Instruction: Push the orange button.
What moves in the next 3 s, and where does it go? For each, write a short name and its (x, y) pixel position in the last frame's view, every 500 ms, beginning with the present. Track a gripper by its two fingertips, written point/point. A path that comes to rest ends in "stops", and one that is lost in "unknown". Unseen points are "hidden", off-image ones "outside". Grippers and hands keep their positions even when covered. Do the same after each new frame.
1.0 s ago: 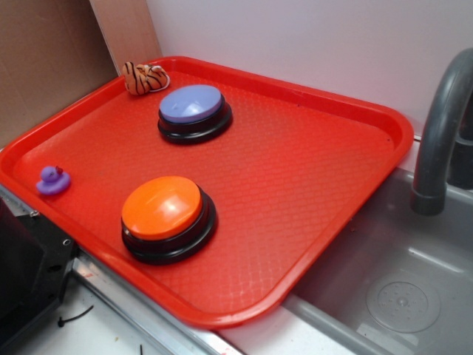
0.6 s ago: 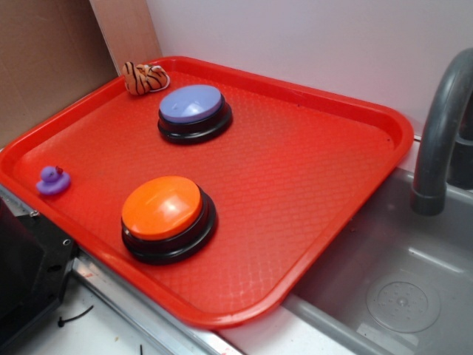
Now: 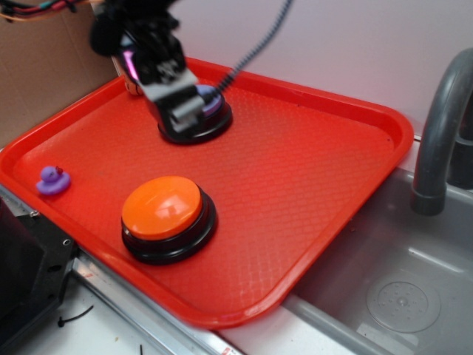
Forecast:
robot's right gripper: (153, 83)/(179, 121) (182, 151)/(202, 199) (132, 157)/(150, 197) (153, 192)/(169, 230) (148, 177)/(165, 216) (156, 133)/(175, 166) (151, 111)/(171, 143)

